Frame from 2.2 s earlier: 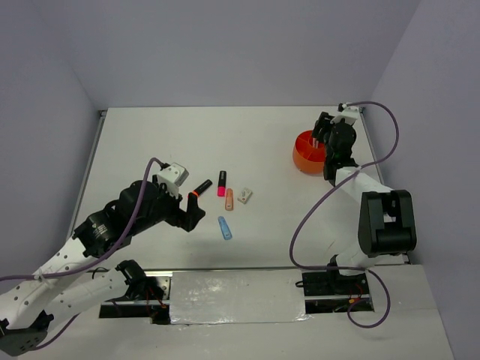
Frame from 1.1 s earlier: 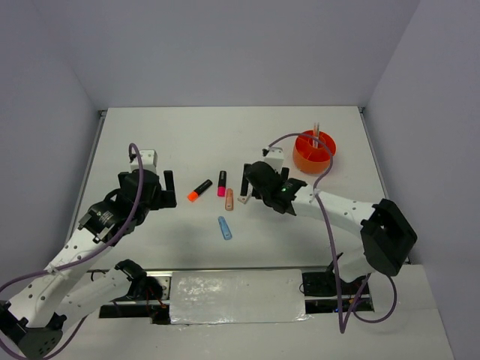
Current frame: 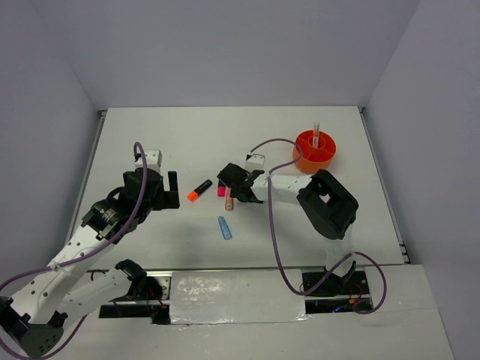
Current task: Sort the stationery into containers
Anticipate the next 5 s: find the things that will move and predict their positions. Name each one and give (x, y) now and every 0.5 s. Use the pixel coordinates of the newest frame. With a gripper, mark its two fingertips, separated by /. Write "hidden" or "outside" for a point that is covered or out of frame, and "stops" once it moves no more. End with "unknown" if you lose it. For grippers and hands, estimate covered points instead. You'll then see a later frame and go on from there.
robot's right gripper: (241, 192)/(258, 195) (250, 191)/(258, 192) (328, 143)/(336, 146) (338, 131)/(346, 133) (328, 129)/(336, 130) (326, 129)/(337, 131) (308, 111)/(334, 114) (234, 174)/(259, 173) (219, 188)/(237, 185) (223, 194)/(237, 192) (227, 195)/(232, 194)

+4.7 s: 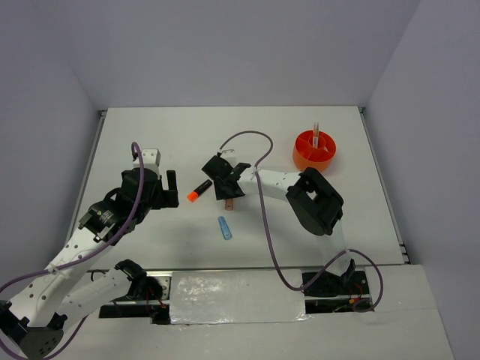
orange correction tape: (229, 200) (229, 200) hidden (329, 148) (325, 149) (322, 152) (321, 155) hidden hidden (320, 160) (320, 160)
robot's left gripper: (148, 190)/(176, 191) (148, 190)/(176, 191) (148, 190)/(176, 191) (149, 190)/(177, 191) (150, 190)/(178, 191) (152, 191)/(179, 192) (152, 191)/(180, 192) (152, 191)/(180, 192) (145, 192)/(173, 191) (126, 193)/(155, 186) (130, 192)/(159, 187)
robot's right gripper: (224, 195)/(236, 193) (227, 195)/(231, 194) (261, 156)/(267, 156) (333, 140)/(336, 144) (332, 142)/(334, 147) (329, 145)/(331, 149) (329, 147)/(331, 151) (325, 141)/(334, 155) (288, 129)/(309, 140) (218, 194)/(241, 187) (207, 221)/(225, 211)

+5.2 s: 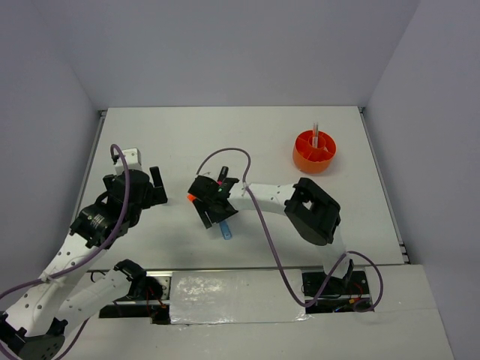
blue correction tape: (225, 228) (223, 229) (263, 193) (304, 155) (322, 150) (324, 148) (322, 153) (320, 160) hidden hidden hidden
robot's left gripper: (131, 192)/(160, 187) (132, 191)/(162, 187) (133, 190)/(162, 186) (134, 190)/(163, 186) (136, 190)/(165, 186) (138, 190)/(167, 187) (139, 190)/(167, 187) (139, 190)/(168, 188) (146, 191)/(174, 189) (187, 194)/(211, 195) (213, 177)/(232, 180)
robot's right gripper: (210, 225)/(227, 216) (221, 223)/(221, 223) (239, 186)/(244, 186) (310, 148)/(313, 151) (331, 144)/(333, 148) (333, 142)/(334, 146) (330, 147)/(332, 150) (328, 141)/(333, 154) (314, 130)/(328, 144) (272, 174)/(294, 179) (277, 180)/(299, 182)

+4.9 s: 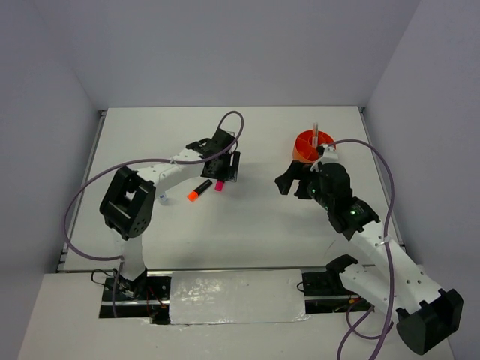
pink highlighter: (222, 178) (222, 178) (222, 178) (224, 178) (232, 192) (253, 193) (255, 197) (257, 195) (290, 143) (295, 121) hidden
robot's left gripper: (213, 177)/(233, 180) (209, 180)/(227, 183) (213, 182)/(229, 185) (220, 184)/(227, 185) (225, 199)/(232, 202) (245, 201)/(251, 206) (250, 200)/(256, 205) (245, 195)/(263, 211) (198, 188)/(224, 197) (184, 209)/(208, 223) (192, 212)/(214, 227)
robot's right gripper: (277, 179)/(299, 182) (275, 183)/(297, 184) (274, 184)/(295, 184) (273, 187)/(294, 187) (268, 184)/(287, 185) (264, 171)/(278, 177) (258, 181)/(267, 185) (261, 180)/(262, 181) (295, 128)/(297, 129) (304, 107)/(306, 108) (314, 109)/(316, 110)

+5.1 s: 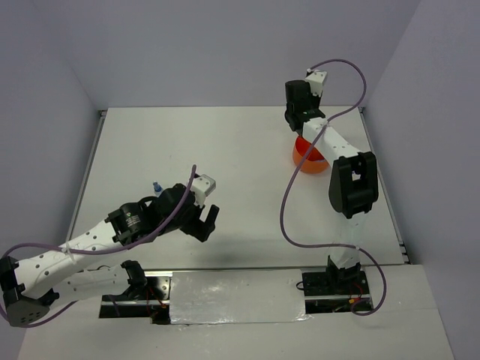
orange highlighter: hidden hidden hidden hidden hidden (199, 191) (200, 192) (213, 194) (236, 196) (243, 196) (249, 187)
robot's left gripper: (192, 212)/(214, 227) (192, 212)/(214, 227) (192, 211)/(214, 227) (175, 198)/(200, 205) (184, 191)/(208, 196) (187, 190)/(208, 195) (196, 194)/(203, 195) (202, 205)/(209, 207) (233, 198)/(240, 202) (238, 198)/(245, 202) (239, 197)/(248, 203)
robot's right gripper: (316, 108)/(318, 109) (318, 109)/(320, 109) (312, 110)/(322, 112) (287, 91)/(313, 97) (275, 155)/(299, 154) (275, 171)/(297, 165) (271, 173)/(292, 168) (263, 175)/(283, 172) (263, 164)/(280, 168) (242, 182)/(255, 183) (243, 183)/(245, 183)

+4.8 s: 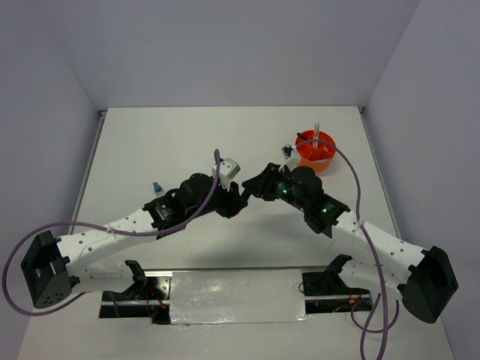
orange highlighter: (245, 198) (257, 165) (290, 122) (296, 126) (302, 130) (305, 133) (306, 137) (307, 139) hidden (307, 139) (307, 139)
robot's left gripper: (240, 198)/(247, 202) (222, 185)/(245, 196) (182, 191)/(208, 202) (186, 203)/(209, 218) (187, 203)/(209, 219) (188, 203)/(210, 220) (188, 203)/(210, 219) (147, 188)/(175, 187) (142, 192)/(167, 183) (143, 190)/(163, 180) (153, 191)/(163, 187)
robot's right gripper: (243, 183)/(247, 183) (251, 163)/(253, 163) (295, 103)/(298, 104) (305, 98)/(308, 98) (311, 113)/(314, 113) (310, 117)/(312, 117) (303, 116)/(320, 118) (292, 94)/(320, 98) (252, 169)/(275, 163) (250, 185)/(271, 179) (248, 189)/(269, 182)

